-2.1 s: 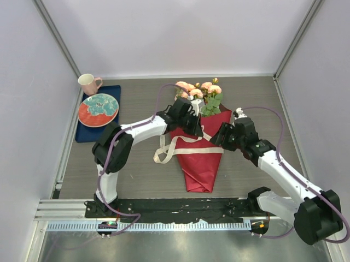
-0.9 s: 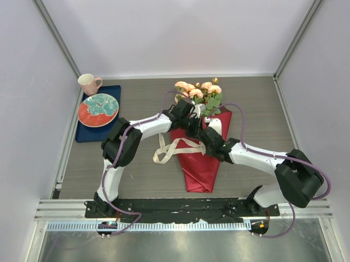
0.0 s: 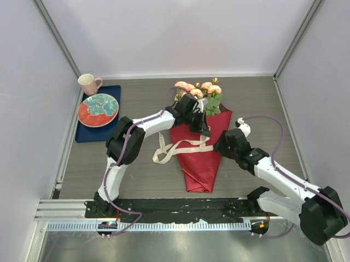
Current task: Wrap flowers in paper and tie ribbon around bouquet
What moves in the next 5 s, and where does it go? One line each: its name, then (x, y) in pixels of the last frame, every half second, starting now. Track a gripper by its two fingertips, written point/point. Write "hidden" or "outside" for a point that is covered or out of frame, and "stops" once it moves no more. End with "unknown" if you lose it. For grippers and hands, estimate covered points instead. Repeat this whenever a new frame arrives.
robot's left gripper: (211, 136)/(211, 136) (213, 140)/(213, 140) (211, 145)/(211, 145) (210, 146)/(211, 146) (210, 146)/(210, 146) (210, 146)/(210, 146) (210, 145)/(211, 145) (213, 147)/(214, 147) (205, 147)/(213, 147) (201, 141)/(209, 142) (200, 147)/(208, 151)
robot's right gripper: (214, 146)/(223, 150) (211, 149)/(217, 153) (210, 143)/(214, 146) (211, 146)/(215, 150) (213, 147)/(218, 151) (214, 151)/(217, 154) (214, 148)/(214, 148) (212, 147)/(212, 147) (211, 147)/(211, 147) (211, 146)/(211, 146) (211, 142)/(211, 142)

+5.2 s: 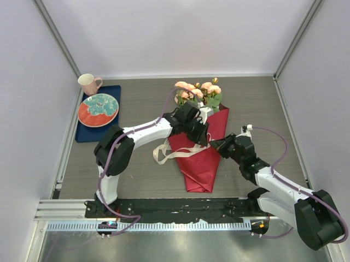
cream ribbon: (178, 151) (179, 151) (178, 152) (179, 150) (180, 149) (183, 150) (186, 151) stops
robot's left gripper: (205, 144)/(207, 145) (205, 141)/(207, 142) (203, 147)/(209, 152) (205, 144)/(205, 144) (205, 141)/(205, 141) (206, 142)/(206, 142) (206, 141)/(207, 141) (164, 130)/(171, 129) (161, 138)/(167, 138) (166, 137)/(171, 137) (163, 137)/(163, 137)
robot's right gripper: (211, 142)/(211, 142) (212, 146)/(214, 148) (211, 144)/(213, 146) (210, 141)/(213, 144) (208, 148)/(212, 150) (208, 143)/(213, 146) (211, 154)/(211, 154) (213, 158)/(213, 158) (212, 157)/(212, 157) (212, 157)/(212, 157) (215, 155)/(215, 155)

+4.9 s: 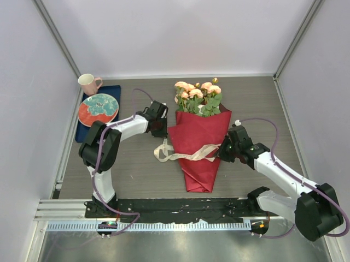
rose bouquet in red paper: (200, 134) (200, 134) (200, 134) (200, 134) (200, 134) (199, 133) (197, 131) (195, 129) stops
cream ribbon: (186, 152) (186, 144) (188, 147) (186, 148) (183, 147) (183, 149) (184, 151) (184, 153) (184, 155) (184, 155) (189, 155)
robot's left gripper: (166, 137)/(166, 137) (139, 125)/(139, 125) (131, 161)/(142, 146) (148, 151)/(158, 136) (154, 148)/(162, 139) (158, 145)/(158, 145) (149, 135)/(149, 135) (113, 152)/(113, 152) (92, 159)/(92, 159) (101, 155)/(105, 146) (151, 162)/(161, 147)
robot's right gripper: (214, 156)/(214, 156) (229, 150)/(229, 150) (227, 150)/(227, 150) (227, 149)/(227, 149) (226, 148)/(226, 148) (226, 147)/(226, 147) (249, 142)/(249, 142) (275, 151)/(275, 151) (285, 158)/(285, 158) (276, 139)/(284, 154) (221, 140)/(231, 155)

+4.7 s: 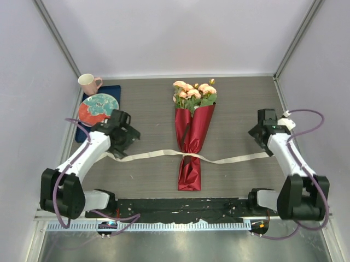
cream ribbon: (184, 156) (193, 154) (196, 154) (194, 152) (196, 152) (194, 153) (193, 154) (194, 153) (195, 152) (190, 151) (191, 152)
robot's left gripper: (126, 154)/(137, 139) (162, 165)/(169, 149) (170, 159)/(172, 154) (161, 150)/(161, 150) (157, 150)/(157, 150) (157, 152)/(157, 151) (149, 148)/(153, 142) (146, 144)/(146, 144) (175, 137)/(175, 137) (182, 145)/(182, 145) (181, 146)/(181, 146)
robot's right gripper: (255, 137)/(268, 151) (207, 147)/(215, 164) (205, 153)/(209, 165) (221, 153)/(221, 153) (228, 153)/(228, 153) (233, 154)/(233, 154) (247, 157)/(247, 157) (248, 157)/(248, 157) (247, 143)/(247, 143) (207, 134)/(207, 134) (228, 134)/(242, 144)

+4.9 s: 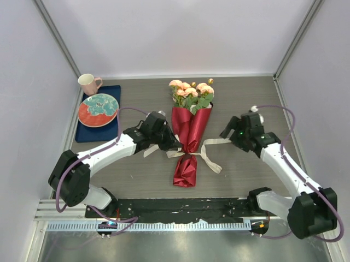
cream ribbon: (191, 152) (195, 152) (194, 152) (193, 151) (189, 146) (189, 150) (190, 152) (190, 153) (190, 153) (183, 153) (182, 150)
robot's left gripper: (181, 146)/(181, 146) (181, 147)/(181, 147) (181, 147)/(181, 147) (181, 149)/(181, 149) (176, 155)/(176, 155) (174, 156)/(174, 156) (181, 153)/(181, 153) (178, 160)/(178, 160) (176, 166)/(176, 166) (190, 155)/(190, 155) (187, 150)/(187, 150)
robot's right gripper: (221, 136)/(235, 144) (235, 137)/(248, 146) (240, 138)/(245, 142) (239, 134)/(239, 134) (165, 119)/(165, 119) (154, 134)/(154, 134) (163, 134)/(163, 134) (157, 139)/(157, 139) (158, 145)/(164, 141) (179, 134)/(192, 128) (167, 178)/(172, 165)

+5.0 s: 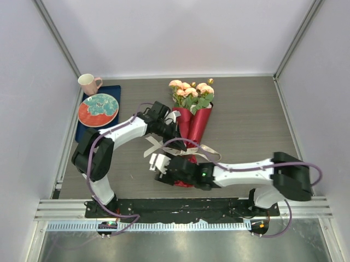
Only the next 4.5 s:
robot's left gripper: (187, 150)/(187, 150) (178, 148)/(178, 148) (177, 147)/(177, 147) (176, 145)/(176, 145) (177, 146)/(177, 146) (178, 146)/(178, 146) (176, 143)/(176, 143) (178, 140)/(178, 140) (179, 143)/(180, 143) (181, 145)/(181, 145)
robot's right gripper: (162, 174)/(167, 161) (156, 159)/(158, 146) (155, 157)/(155, 146) (154, 149)/(155, 142) (156, 146)/(156, 146) (154, 150)/(154, 150) (153, 146)/(154, 141) (158, 144)/(159, 137) (162, 140)/(163, 136) (159, 148)/(159, 148)

